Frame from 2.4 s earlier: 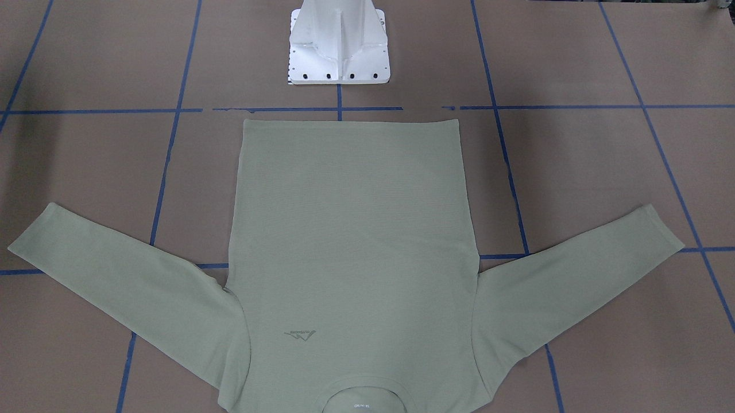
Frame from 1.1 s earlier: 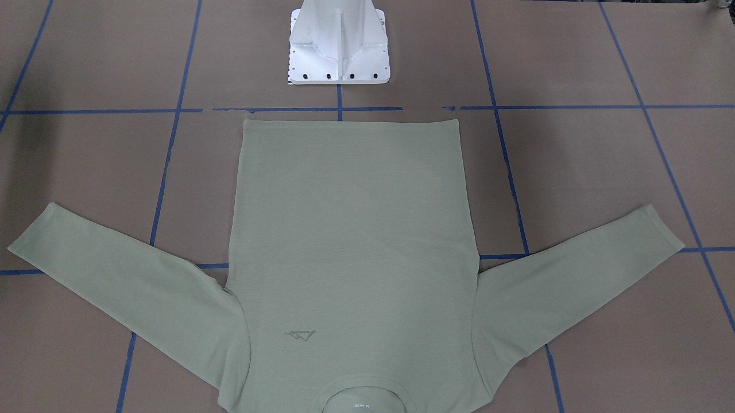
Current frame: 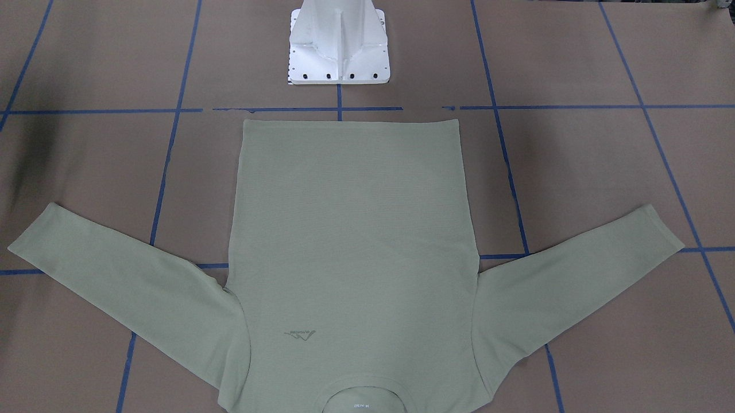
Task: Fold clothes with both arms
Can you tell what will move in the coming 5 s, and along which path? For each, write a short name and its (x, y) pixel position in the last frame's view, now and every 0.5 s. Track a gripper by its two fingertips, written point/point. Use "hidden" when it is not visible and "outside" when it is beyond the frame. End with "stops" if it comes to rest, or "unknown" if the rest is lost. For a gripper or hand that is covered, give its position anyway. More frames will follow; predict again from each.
green long-sleeved shirt: (351, 275) (351, 275) (351, 275) (351, 275) (352, 275) (353, 275) (360, 276) (370, 276) (378, 276) (384, 276) (387, 276)
robot's right gripper: outside (9, 236)/outside (28, 242)/outside (35, 241)/(8, 246) (35, 243)/(12, 247) (31, 251)/(30, 251) (42, 249)/(41, 249) (97, 256)/(96, 256) (224, 285)/(223, 285) (344, 300)/(343, 300) (421, 264)/(420, 263)

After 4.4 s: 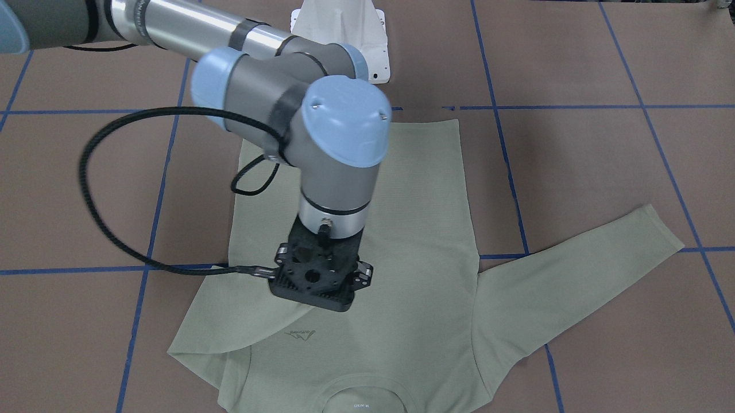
robot's left gripper: outside outside outside outside outside outside outside/(688, 188) (693, 203)/(649, 189) (685, 209)/(644, 194) (670, 210)/(643, 200) (662, 211)/(638, 201)
robot's right gripper: (317, 299)/(316, 298) (405, 273)/(404, 273) (446, 257)/(445, 256) (449, 260)/(447, 260) (465, 260)/(432, 255) (421, 275)/(368, 269) (306, 306)/(247, 307) (160, 319)/(95, 332) (124, 315)/(58, 330) stops

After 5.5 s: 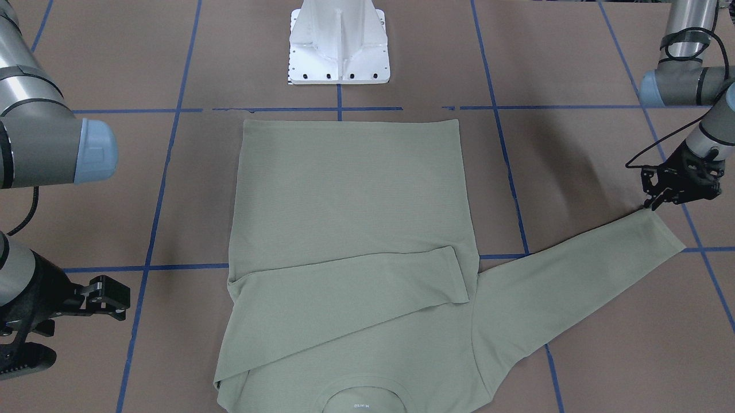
green long-sleeved shirt: (390, 275) (388, 276) (385, 276) (377, 276) (367, 275) (361, 274) stops
robot's left gripper: (654, 209)/(643, 205) (645, 211)/(644, 211) (643, 244)/(643, 243) (605, 263)/(604, 263) (462, 251)/(461, 251) (323, 239)/(323, 239) (286, 229)/(285, 229) (280, 225)/(254, 218) (341, 243)/(296, 229) (460, 267)/(413, 248) (573, 288)/(523, 261)
robot's right gripper: (121, 314)/(56, 329) (119, 313)/(54, 328) (71, 313)/(4, 331) outside outside outside outside outside (46, 306)/outside (186, 293)/(127, 307) (290, 271)/(240, 278)

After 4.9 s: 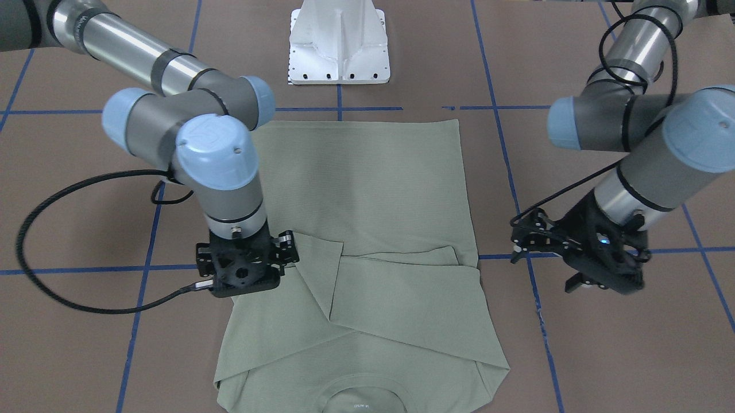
robot's left gripper: (562, 286)/(513, 259) (602, 292)/(551, 263) stops
robot's right gripper: (280, 272)/(229, 281) (341, 260)/(302, 262) (346, 256)/(315, 257) (348, 254)/(320, 255) (346, 253)/(321, 254) (340, 254)/(325, 255) (337, 254)/(336, 254) (327, 266)/(326, 266) (271, 301)/(270, 301) (247, 313)/(246, 313) (277, 305)/(241, 316)

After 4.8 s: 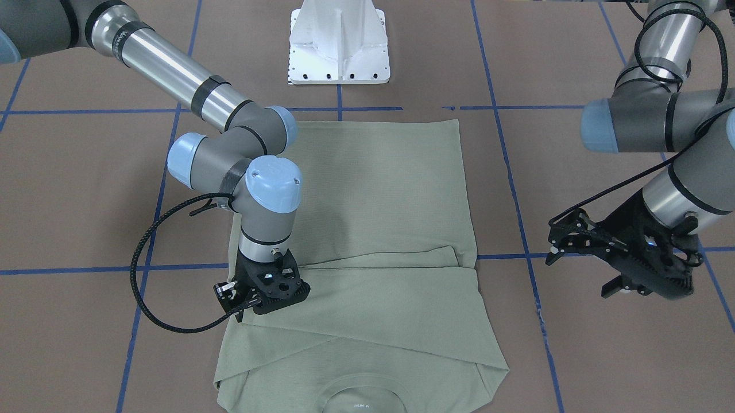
robot's left gripper: (599, 291)/(549, 261) (589, 263)/(539, 238) (542, 197)/(496, 180) (518, 156)/(477, 143) (515, 138)/(481, 127) (479, 132)/(453, 128) (465, 137)/(446, 136) (462, 132)/(443, 131) (461, 129)/(442, 128) stops
robot's right gripper: (258, 312)/(243, 317) (293, 289)/(247, 297) (266, 219)/(224, 220) (250, 159)/(214, 160) (253, 150)/(222, 150) stops

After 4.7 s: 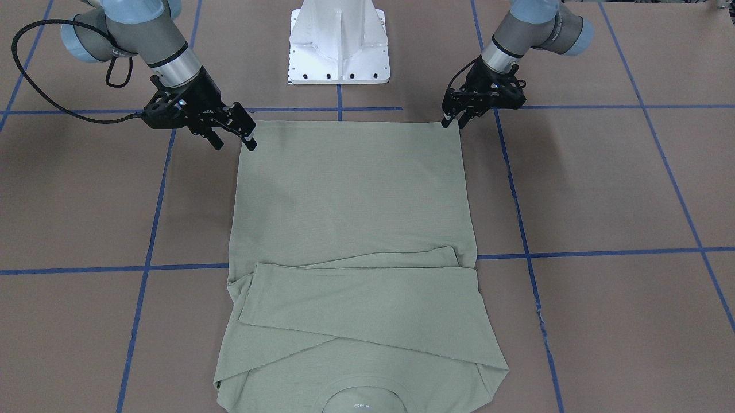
green long-sleeved shirt: (358, 274) (358, 274) (358, 274) (358, 274) (357, 274) (356, 273) (356, 273) (356, 273) (356, 273) (354, 256) (351, 223)
robot's left gripper: (458, 129)/(443, 128) (455, 128)/(443, 128) (454, 127)/(444, 127) (447, 125)/(446, 125) (440, 118)/(439, 118) (434, 112)/(434, 112) (433, 112)/(432, 112) (433, 112)/(433, 112) (433, 112)/(433, 112) (431, 105)/(431, 105) (429, 44)/(429, 44)
robot's right gripper: (253, 150)/(223, 149) (253, 150)/(223, 149) (253, 150)/(222, 150) (248, 152)/(218, 146) (251, 146)/(226, 136) (258, 139)/(234, 127) (259, 136)/(236, 126) (261, 134)/(243, 126) (259, 132)/(247, 127) (252, 126)/(251, 126) (232, 72)/(231, 72)

